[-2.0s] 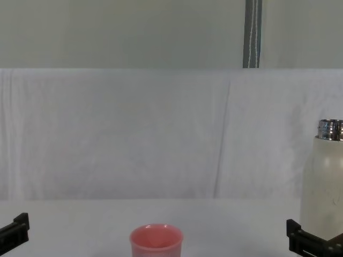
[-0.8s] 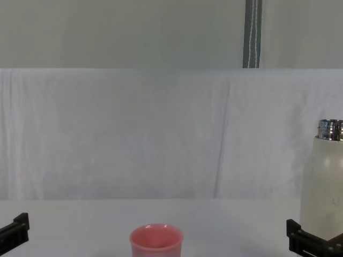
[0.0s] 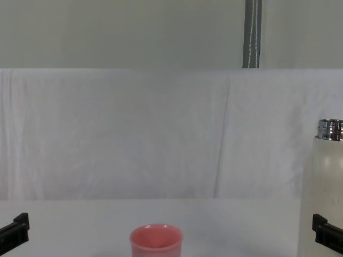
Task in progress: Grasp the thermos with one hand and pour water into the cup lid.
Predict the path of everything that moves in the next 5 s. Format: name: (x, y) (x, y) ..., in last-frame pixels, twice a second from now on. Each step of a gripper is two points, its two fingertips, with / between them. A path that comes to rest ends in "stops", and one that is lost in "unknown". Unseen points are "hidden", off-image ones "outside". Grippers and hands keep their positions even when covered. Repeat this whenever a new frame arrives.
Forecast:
cream thermos with steel neck: (325, 202) (325, 202) (324, 202) (324, 202) (325, 202) (325, 202) (323, 200) (315, 186) (307, 162) (287, 160) (264, 164)
robot's right gripper: (314, 214)/outside (308, 208)/outside (304, 204)/outside (303, 203)/outside (297, 200)/outside (296, 200)/(342, 199) (297, 200)/(341, 199) (285, 181)/(327, 176) (277, 157)/(319, 148) (258, 160)/(293, 133) (240, 174)/(267, 136)

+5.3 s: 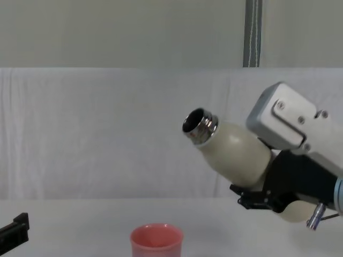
cream thermos with steel neck: (250, 167) (241, 182) (231, 202) (231, 205) (235, 205) (240, 204) (241, 202) (241, 199) (238, 195) (236, 192) (234, 190)
robot's right gripper: (230, 184)/(254, 143) (222, 202)/(242, 157) (216, 223)/(230, 174) (218, 229)/(228, 179) (223, 225)/(231, 176) (228, 228)/(234, 179) (231, 225)/(235, 177) (232, 219)/(234, 171) (230, 216)/(231, 167) (228, 213)/(229, 164) (226, 212)/(226, 163)

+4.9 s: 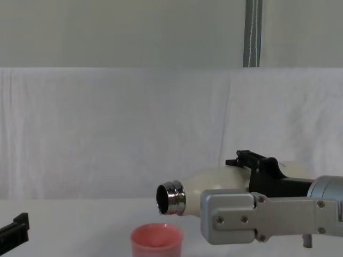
cream thermos with steel neck: (234, 190) (233, 189) (233, 189) (234, 188) (235, 185) (236, 184) (237, 182) (236, 179) (238, 173) (249, 163) (273, 158)
robot's right gripper: (227, 212)/(227, 163) (226, 211)/(225, 162) (227, 212)/(226, 163) (228, 210)/(227, 161) (229, 207)/(228, 158) (231, 204)/(229, 156) (231, 203)/(229, 156) (229, 201)/(229, 153) (222, 191)/(237, 144) (226, 176)/(255, 139) (244, 156)/(281, 133)

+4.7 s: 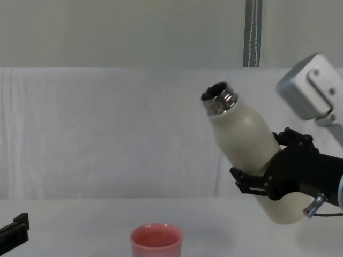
cream thermos with steel neck: (256, 157) (284, 160) (311, 162) (328, 182) (329, 191) (328, 195) (328, 200) stops
robot's right gripper: (232, 167)/(265, 135) (254, 154)/(293, 135) (283, 161)/(324, 152) (301, 177)/outside (303, 185)/outside (303, 194)/outside (301, 196)/outside (302, 197)/outside (302, 198)/outside (301, 198)/outside (305, 195)/outside

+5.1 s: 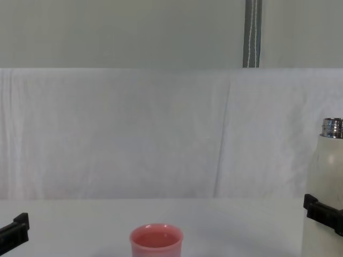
robot's right gripper: (305, 194)/outside (306, 196)/outside (307, 197)/outside (312, 200)/outside (319, 202)/outside (326, 210)/outside (315, 221)/outside (295, 223)/outside (284, 225)/(335, 218) stops

